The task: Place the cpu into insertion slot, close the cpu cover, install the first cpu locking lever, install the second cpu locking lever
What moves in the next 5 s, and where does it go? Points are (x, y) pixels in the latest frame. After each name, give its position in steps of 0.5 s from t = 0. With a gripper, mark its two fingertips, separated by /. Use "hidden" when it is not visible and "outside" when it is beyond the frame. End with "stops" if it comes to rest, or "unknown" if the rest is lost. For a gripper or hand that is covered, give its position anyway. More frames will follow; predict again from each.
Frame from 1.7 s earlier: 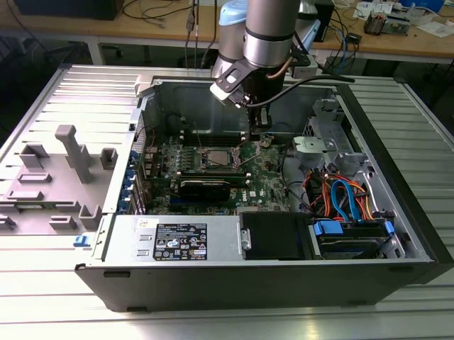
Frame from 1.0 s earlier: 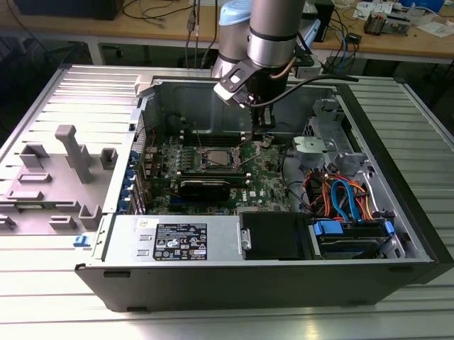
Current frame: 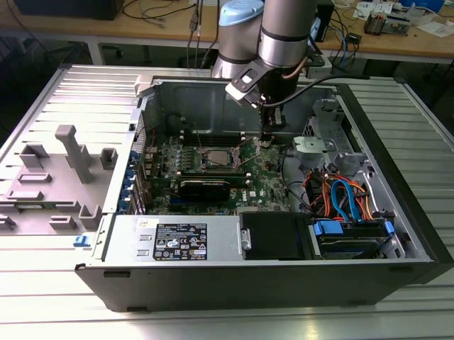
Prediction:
gripper: (265, 139)/(265, 139) (266, 139)/(266, 139) (268, 139)/(268, 139) (269, 139)/(269, 139) (269, 139)/(269, 139) (268, 141)/(268, 141) (271, 141)/(271, 141) (270, 143)/(270, 143) (269, 147)/(269, 146) (264, 148)/(264, 148) (264, 148)/(264, 148)

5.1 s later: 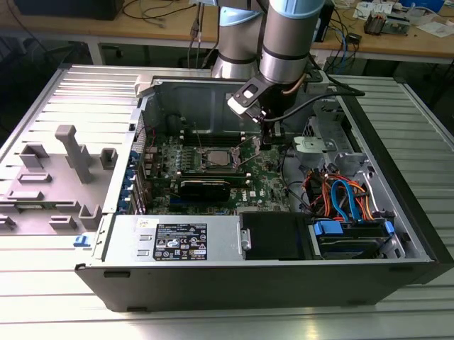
gripper: (264, 148)/(264, 148) (264, 148)/(264, 148) (264, 148)/(264, 148) (264, 148)/(264, 148) (263, 148)/(263, 148) (261, 148)/(261, 148) (260, 147)/(260, 147) (259, 146)/(259, 145) (255, 145)/(255, 145) (252, 145)/(252, 145) (249, 144)/(249, 143)

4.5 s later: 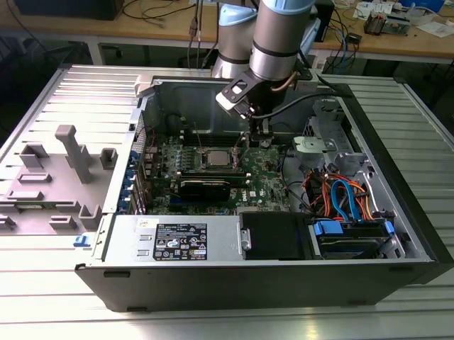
metal CPU socket cover: (242, 149) (240, 149) (238, 148) (236, 148) (234, 148) (231, 148) (228, 149) (226, 150) (224, 151) (222, 153) (220, 154)
gripper: (252, 145)/(252, 145) (249, 144)/(249, 143) (243, 143)/(243, 143) (243, 143)/(243, 143) (238, 144)/(238, 143) (232, 145)/(232, 145) (225, 148)/(225, 148) (219, 150)/(219, 150) (211, 151)/(211, 151) stops

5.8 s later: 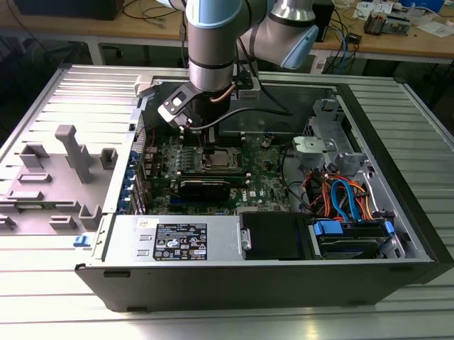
gripper: (209, 153)/(209, 152) (209, 153)/(208, 152) (208, 153)/(208, 153) (208, 154)/(208, 154) (207, 155)/(207, 155) (207, 156)/(207, 156) (207, 157)/(207, 157) (207, 155)/(207, 155) (213, 156)/(213, 156) (220, 157)/(220, 156) (220, 157)/(220, 157)

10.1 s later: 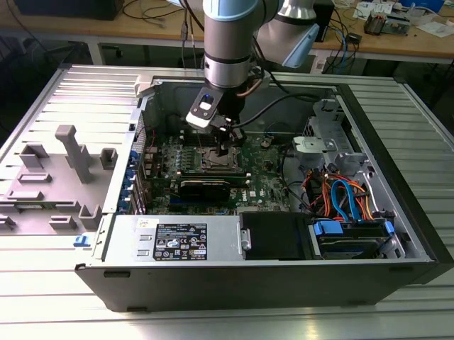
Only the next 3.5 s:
gripper: (222, 154)/(222, 154) (222, 154)/(222, 153) (223, 150)/(223, 150) (223, 150)/(223, 150) (223, 150)/(223, 150) (224, 150)/(224, 150) (223, 149)/(223, 149) (223, 145)/(223, 145)

